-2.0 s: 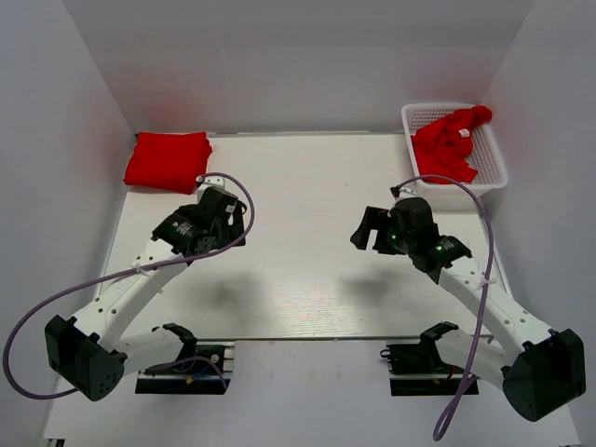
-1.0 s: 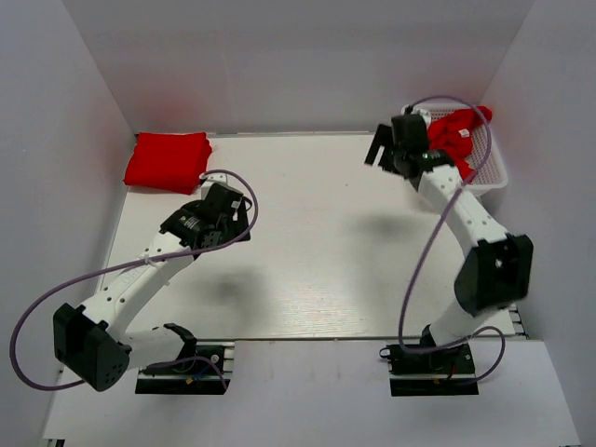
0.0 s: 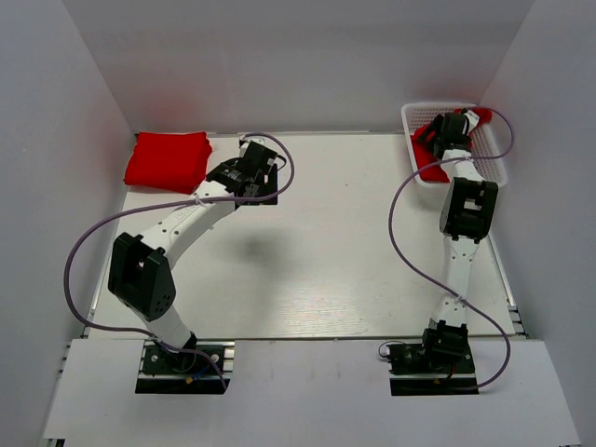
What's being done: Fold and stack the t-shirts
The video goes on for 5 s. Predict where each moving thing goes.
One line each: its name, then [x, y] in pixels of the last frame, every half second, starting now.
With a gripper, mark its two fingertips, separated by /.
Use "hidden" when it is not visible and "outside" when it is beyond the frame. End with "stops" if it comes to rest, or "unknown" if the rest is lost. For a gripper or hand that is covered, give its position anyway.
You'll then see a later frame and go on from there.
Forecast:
red t-shirt: [445, 147] [444, 146] [466, 98] [365, 143] [302, 239] [302, 239] [302, 239] [302, 239] [302, 238] [302, 232] [303, 184]
robot's left gripper: [232, 197]/[265, 197] [235, 201]/[267, 203] [227, 205]/[261, 203] [208, 221]/[244, 216] [201, 252]/[235, 246] [230, 218]/[262, 215] [248, 209]/[273, 208] [258, 203]/[274, 203] [270, 202]/[271, 202] [266, 195]/[266, 195] [213, 126]/[214, 126]
robot's right gripper: [425, 136]/[443, 150] [437, 137]/[437, 137] [487, 49]/[487, 49] [372, 102]/[372, 102] [356, 230]/[378, 231] [369, 250]/[395, 251] [363, 261]/[388, 263] [358, 263]/[382, 265] [351, 256]/[368, 256] [368, 237]/[368, 237] [419, 164]/[419, 164]

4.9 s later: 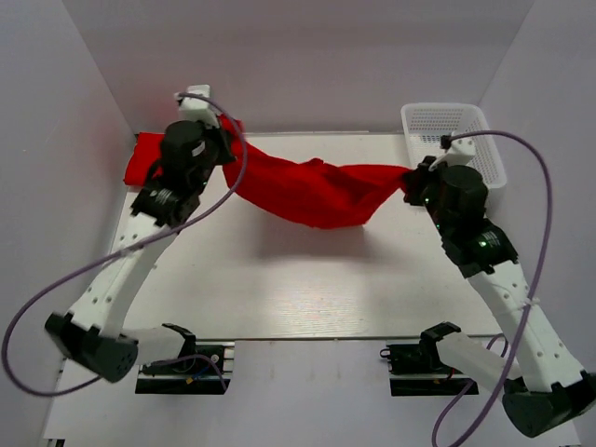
red t-shirt: [305, 186] [289, 174] [316, 217] [312, 230] [312, 230] [312, 230] [312, 230] [310, 229] [306, 226] [289, 213] [302, 162]
robot's left gripper: [225, 133]/[226, 133] [97, 124]/[99, 123] [175, 151]/[176, 150] [195, 200]/[223, 189] [202, 215]/[234, 207] [208, 254]/[239, 248] [218, 248]/[243, 243] [229, 237]/[239, 235] [236, 230]/[236, 230] [225, 181]/[225, 181] [185, 108]/[185, 108]
robot's right gripper: [409, 172]/[409, 172] [521, 138]/[521, 138] [462, 146]/[462, 146] [372, 165]/[401, 166] [372, 193]/[403, 193] [373, 269]/[402, 269] [368, 276]/[392, 277] [368, 277]/[391, 279] [366, 267]/[366, 267] [378, 206]/[378, 206] [458, 117]/[458, 117]

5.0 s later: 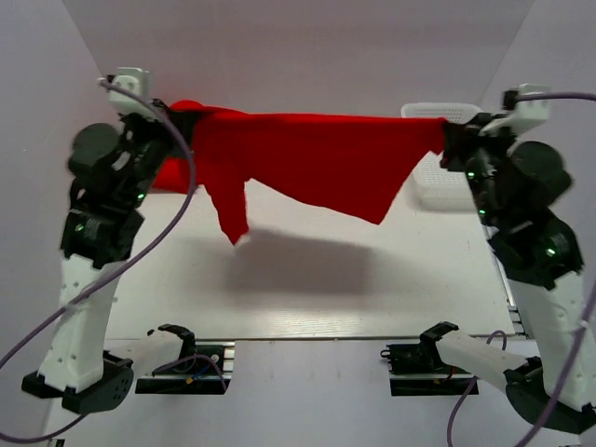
red t-shirt: [303, 160] [284, 202] [299, 246] [294, 254] [292, 253] [294, 248] [302, 233] [308, 221] stops
robot's left gripper: [189, 111]/[189, 111] [120, 153]/[120, 153] [233, 164]/[233, 164] [228, 168]/[257, 166] [224, 220]/[253, 219] [225, 248]/[254, 244] [238, 216]/[265, 214] [241, 201]/[268, 200] [204, 261]/[232, 251] [210, 286]/[226, 278] [220, 280]/[222, 279]
robot's right gripper: [449, 121]/[449, 121] [530, 157]/[530, 157] [430, 177]/[430, 177] [378, 167]/[408, 169] [351, 225]/[378, 224] [347, 246]/[373, 248] [370, 219]/[397, 225] [376, 187]/[404, 190] [376, 213]/[406, 214] [381, 217]/[412, 219] [384, 222]/[414, 224]

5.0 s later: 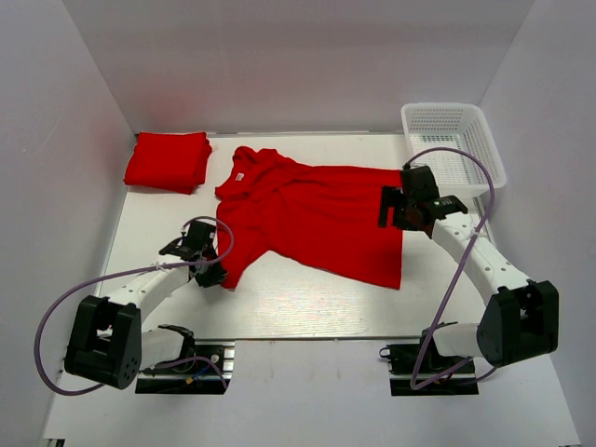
red t-shirt: [309, 218] [309, 217] [309, 217] [309, 217] [309, 217] [308, 212] [297, 175] [289, 175] [299, 223] [303, 162] [292, 101]
robot's left gripper: [219, 281]/[222, 279] [220, 247]/[220, 247] [219, 237]/[219, 237] [219, 237]/[219, 237] [220, 236]/[220, 236] [219, 234]/[219, 234] [160, 128]/[160, 128] [9, 86]/[9, 86] [34, 48]/[34, 48] [191, 26]/[191, 26] [146, 87]/[146, 87]
robot's right gripper: [383, 221]/[414, 224] [386, 242]/[416, 245] [385, 269]/[414, 275] [381, 272]/[405, 281] [385, 275]/[402, 282] [391, 273]/[391, 273] [448, 138]/[448, 138] [556, 106]/[556, 106] [525, 97]/[525, 97] [431, 34]/[431, 34] [428, 94]/[428, 94]

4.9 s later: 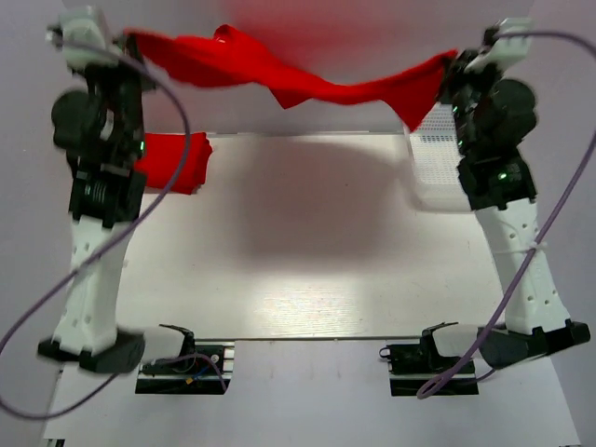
red t-shirt: [289, 76] [300, 180] [305, 231] [305, 225] [305, 217] [305, 212] [306, 209] stops
robot's left gripper: [130, 38]/[130, 38] [208, 242]/[208, 242] [214, 287]/[214, 287] [217, 244]/[217, 244] [214, 208]/[214, 208] [221, 191]/[221, 191] [227, 173]/[227, 173] [216, 168]/[244, 163] [214, 195]/[245, 190] [224, 232]/[252, 226] [215, 235]/[243, 227]
robot's right gripper: [448, 58]/[448, 58] [391, 230]/[391, 230] [398, 277]/[398, 277] [402, 276]/[402, 276] [409, 256]/[409, 256] [414, 248]/[414, 248] [409, 238]/[409, 238] [393, 223]/[422, 228] [384, 225]/[414, 231] [361, 241]/[387, 245] [371, 222]/[399, 227]

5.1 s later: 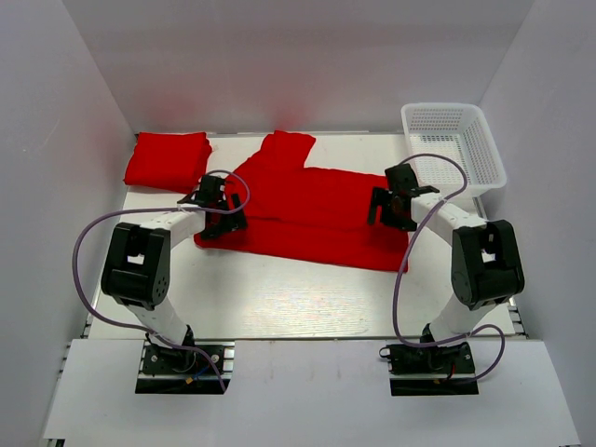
red t-shirt: [303, 207] [303, 207] [302, 209] [300, 224] [300, 232] stops
robot's left gripper: [215, 235]/[243, 227] [216, 227]/[243, 218] [211, 239]/[237, 228] [201, 270]/[229, 255] [207, 245]/[233, 232] [213, 224]/[241, 212] [227, 152]/[254, 145] [240, 144]/[264, 141] [249, 146]/[271, 148] [262, 147]/[262, 147] [254, 149]/[254, 149]
robot's right gripper: [373, 223]/[400, 228] [365, 233]/[393, 234] [366, 254]/[393, 257] [375, 266]/[403, 273] [377, 251]/[406, 258] [378, 245]/[407, 251] [376, 194]/[405, 202] [369, 181]/[397, 189] [367, 185]/[394, 192] [366, 182]/[392, 189] [362, 176]/[386, 185]

